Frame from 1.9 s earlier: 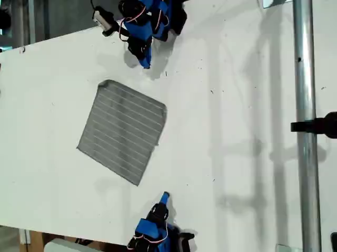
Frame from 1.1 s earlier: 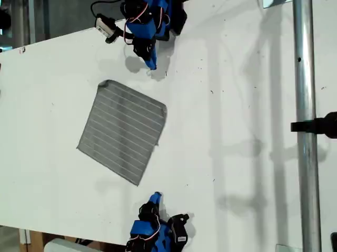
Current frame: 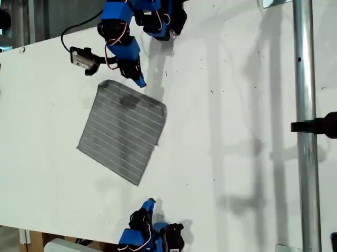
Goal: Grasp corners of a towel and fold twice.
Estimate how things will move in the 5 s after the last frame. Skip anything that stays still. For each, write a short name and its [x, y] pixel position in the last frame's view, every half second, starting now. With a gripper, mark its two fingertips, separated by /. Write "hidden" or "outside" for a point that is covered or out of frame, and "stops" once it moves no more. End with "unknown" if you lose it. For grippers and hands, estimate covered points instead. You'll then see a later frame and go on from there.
robot's left gripper: [151, 197]/[151, 197] [133, 192]/[133, 192] [120, 193]/[120, 193] [122, 189]/[119, 200] [122, 187]/[120, 200] [122, 186]/[120, 198] [125, 181]/[122, 192] [138, 180]/[135, 192] [132, 175]/[129, 187] [137, 173]/[134, 183] [136, 174]/[136, 175]
robot's right gripper: [141, 85]/[141, 85] [143, 113]/[143, 113] [146, 113]/[145, 113] [147, 109]/[141, 99] [152, 107]/[145, 96] [158, 108]/[156, 105] stops

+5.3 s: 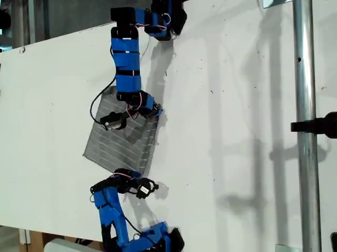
grey striped towel: [123, 133] [136, 133] [148, 132] [142, 131] [135, 129] [133, 131] [134, 135] [135, 138] [136, 139] stops
robot's left gripper: [139, 175]/[139, 175] [177, 175]/[177, 176] [158, 171]/[157, 171] [115, 165]/[115, 165] [124, 166]/[124, 166] [135, 164]/[135, 165] [128, 169]/[128, 171] [124, 178]/[123, 178] [130, 176]/[130, 176] [124, 175]/[119, 189] [114, 180]/[111, 194]
robot's right gripper: [159, 107]/[159, 107] [187, 95]/[186, 95] [156, 101]/[156, 101] [116, 98]/[116, 98] [126, 97]/[125, 97] [140, 97]/[140, 97] [137, 87]/[135, 78] [128, 71]/[128, 59] [134, 81]/[133, 70] [137, 90]/[136, 79] [139, 90]/[138, 79]

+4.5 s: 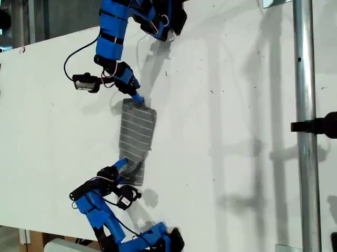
grey striped towel: [135, 140] [135, 141] [135, 142] [134, 142] [134, 142] [134, 142] [134, 142] [134, 142] [133, 141] [132, 136] [131, 129]
robot's left gripper: [125, 176]/[121, 188] [114, 179]/[110, 193] [131, 193]/[131, 197] [154, 192]/[154, 192] [163, 189]/[163, 189] stops
robot's right gripper: [137, 90]/[136, 79] [139, 90]/[138, 79] [146, 96]/[146, 84] [155, 64]/[156, 56] [155, 75]/[156, 65] [152, 102]/[154, 91] [153, 114]/[154, 104] [148, 111]/[149, 102] [146, 108]/[146, 108] [133, 106]/[133, 105] [124, 88]/[124, 87]

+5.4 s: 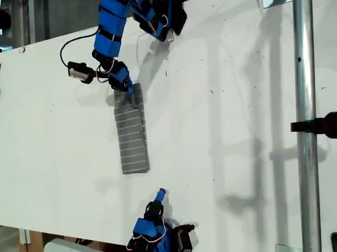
grey striped towel: [131, 129] [131, 129] [131, 129] [131, 129] [131, 129] [131, 129] [131, 129] [132, 130] [136, 131] [144, 118] [147, 113]
robot's right gripper: [129, 92]/[129, 92] [128, 75]/[131, 63] [146, 69]/[149, 62] [157, 67]/[157, 65] [149, 73]/[150, 66] [122, 71]/[121, 58] [122, 76]/[122, 61] [129, 95]/[130, 82] [136, 94]/[136, 93] [142, 73]/[142, 73] [141, 115]/[141, 115]

